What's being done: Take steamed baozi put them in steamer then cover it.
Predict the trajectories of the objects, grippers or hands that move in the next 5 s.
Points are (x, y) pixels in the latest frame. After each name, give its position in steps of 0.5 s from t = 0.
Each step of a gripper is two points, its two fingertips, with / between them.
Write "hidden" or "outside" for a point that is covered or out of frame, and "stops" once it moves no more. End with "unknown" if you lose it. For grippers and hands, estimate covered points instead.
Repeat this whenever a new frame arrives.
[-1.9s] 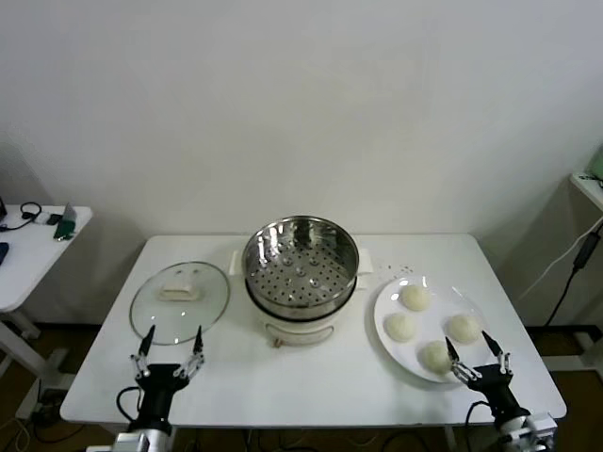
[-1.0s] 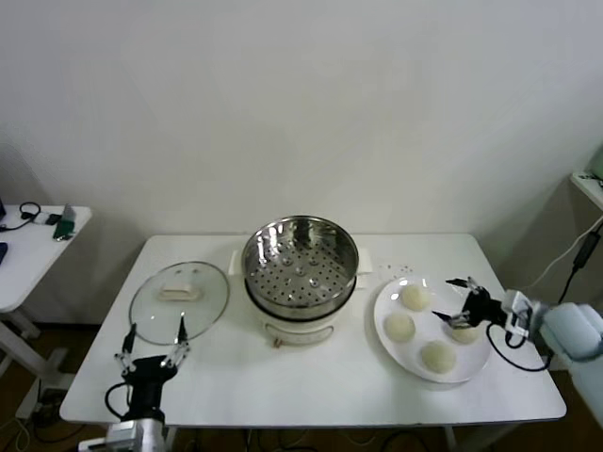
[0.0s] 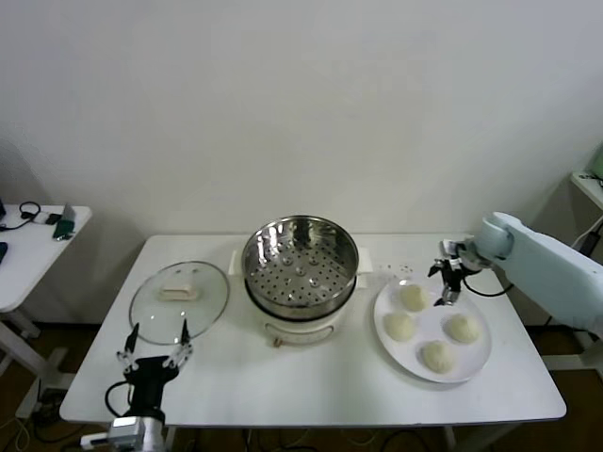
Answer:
white baozi: (415, 298) (414, 298) (413, 298) (413, 287) (405, 256) (363, 220) (317, 224) (301, 241) (302, 247) stops
robot's left gripper: (137, 323)/(183, 319) (137, 324)/(183, 320) (136, 325)/(182, 321) (136, 327)/(182, 324) (136, 329)/(182, 325) (139, 330)/(185, 327) (130, 332)/(177, 330) stops
robot's right gripper: (429, 277)/(434, 306) (419, 282)/(425, 310) (415, 288)/(422, 313) (415, 281)/(421, 305) (403, 242)/(415, 267) (352, 200)/(374, 221) (301, 217)/(328, 228) (287, 238)/(315, 244) (290, 245)/(321, 250) (296, 233)/(328, 239) (334, 205)/(359, 229)

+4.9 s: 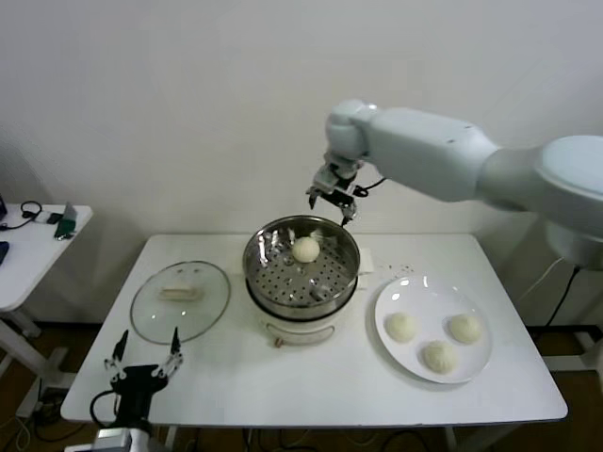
white baozi: (399, 327) (399, 327) (399, 327) (399, 327) (399, 318) (399, 306) (393, 274) (356, 231) (306, 234) (283, 260) (274, 271)
robot's left gripper: (127, 331)/(175, 328) (124, 331)/(173, 327) (122, 336)/(171, 333) (121, 337)/(170, 334) (122, 338)/(171, 334) (123, 339)/(171, 336) (134, 338)/(182, 335) (146, 329)/(193, 327) (145, 322)/(193, 323) stops
robot's right gripper: (320, 206)/(348, 227) (393, 240)/(407, 272) (417, 293)/(427, 325) (404, 308)/(412, 339) (398, 316)/(405, 344) (399, 308)/(405, 335) (398, 259)/(402, 285) (355, 212)/(357, 239) (295, 228)/(298, 255) (275, 257)/(279, 283) (275, 256)/(279, 285)

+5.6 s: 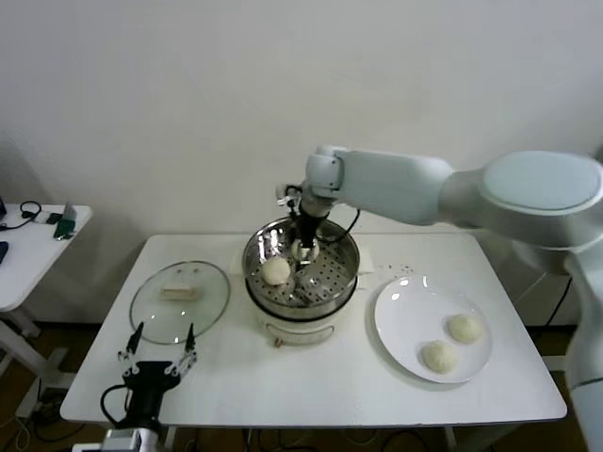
white baozi: (438, 356) (438, 356) (438, 356) (438, 356) (438, 356) (437, 354) (436, 346) (420, 290) (373, 244) (326, 261) (311, 281)
robot's left gripper: (142, 323)/(190, 324) (145, 321)/(193, 323) (141, 326)/(189, 327) (141, 333)/(188, 333) (141, 336)/(188, 336) (141, 337)/(188, 337) (143, 337)/(189, 337) (146, 335)/(193, 336) (150, 332)/(196, 334) (147, 336)/(194, 338) (151, 338)/(197, 340)
robot's right gripper: (296, 241)/(302, 270) (376, 247)/(386, 279) (423, 298)/(435, 332) (432, 327)/(445, 361) (434, 336)/(447, 370) (433, 342)/(445, 372) (432, 335)/(444, 363) (412, 280)/(433, 303) (362, 230)/(391, 246) (309, 258)/(340, 262) (292, 291)/(323, 288)

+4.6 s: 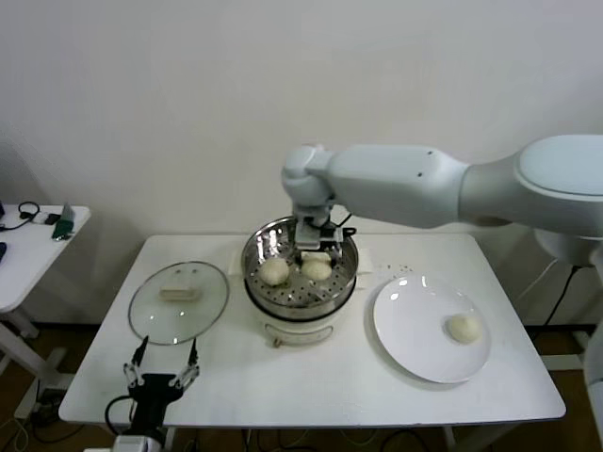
white baozi: (317, 267) (309, 285) (307, 292) stops
white baozi: (463, 328) (463, 328) (463, 328) (463, 328) (463, 328) (463, 328) (463, 328) (462, 327) (461, 325) (435, 307) (392, 278)
robot's left gripper: (147, 337)/(193, 339) (151, 338)/(197, 340) (150, 343)/(195, 345) (150, 339)/(196, 341) (153, 337)/(199, 340) (151, 335)/(197, 338) (148, 339)/(195, 341) (151, 339)/(198, 342) (150, 340)/(197, 343) (151, 338)/(198, 342) (160, 330)/(207, 334)
robot's right gripper: (303, 267)/(334, 269) (292, 294)/(323, 291) (293, 296)/(329, 292) (300, 256)/(337, 260) (372, 230)/(400, 254) (447, 275)/(466, 307) (468, 305)/(482, 338) (462, 310)/(475, 342) (460, 314)/(471, 341) (450, 300)/(459, 327) (415, 239)/(420, 266)

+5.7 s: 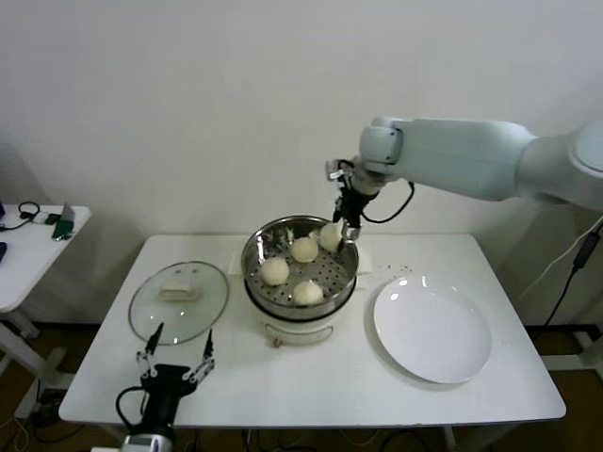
white baozi: (333, 237) (323, 263) (326, 269) stops
robot's left gripper: (163, 324)/(210, 329) (157, 325)/(204, 330) (155, 326)/(202, 331) (152, 327)/(200, 331) (155, 319)/(203, 324) (154, 313)/(202, 319) (155, 308)/(201, 319) (158, 302)/(186, 324) (170, 289)/(179, 312) (168, 276)/(172, 299) (169, 269)/(173, 292)
robot's right gripper: (336, 225)/(341, 252) (326, 250)/(332, 275) (327, 254)/(334, 283) (329, 240)/(333, 269) (337, 210)/(332, 242) (363, 205)/(343, 232) (404, 222)/(374, 239) (458, 281)/(424, 287) (487, 319)/(451, 320) (496, 331)/(458, 332) (493, 335)/(455, 336)

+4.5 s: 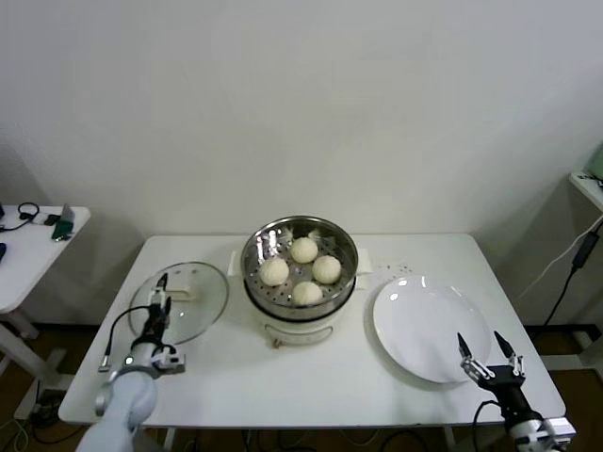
glass lid with white handle: (179, 302) (179, 302) (179, 302) (170, 299) (154, 293) (138, 287) (155, 267) (191, 249) (254, 250) (287, 253) (297, 255)
robot's left gripper: (168, 276)/(172, 299) (169, 269)/(173, 292) (172, 262)/(177, 285) (174, 268)/(176, 279) (166, 271)/(167, 273) (138, 257)/(139, 259) (124, 235)/(126, 238) (178, 208)/(180, 211) (250, 211)/(251, 213) (282, 217)/(283, 220) (296, 220)/(296, 223)
robot's right gripper: (496, 331)/(458, 332) (493, 335)/(455, 336) (490, 341)/(452, 342) (485, 344)/(448, 346) (486, 344)/(450, 346) (485, 336)/(449, 340) (475, 321)/(440, 326) (464, 307)/(429, 313) (471, 306)/(436, 312) (476, 309)/(441, 314) (480, 311)/(445, 315)

